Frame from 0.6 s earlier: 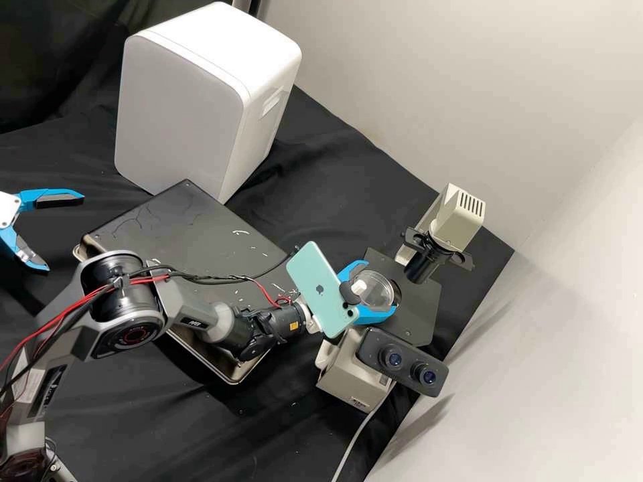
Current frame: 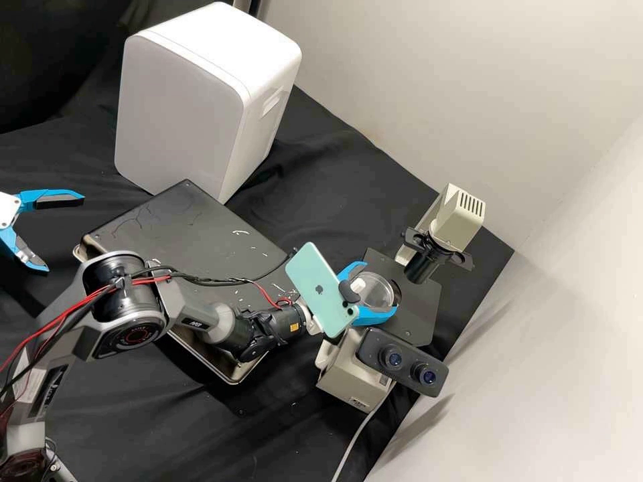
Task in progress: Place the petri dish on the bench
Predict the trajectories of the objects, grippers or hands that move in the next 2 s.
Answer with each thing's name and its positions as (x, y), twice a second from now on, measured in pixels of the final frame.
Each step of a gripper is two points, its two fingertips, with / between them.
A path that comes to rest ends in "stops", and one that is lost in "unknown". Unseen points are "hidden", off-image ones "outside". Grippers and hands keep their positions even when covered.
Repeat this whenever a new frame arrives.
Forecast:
right gripper: (367, 264)/(397, 309) (364, 262)/(401, 315) (358, 257)/(403, 320) stops

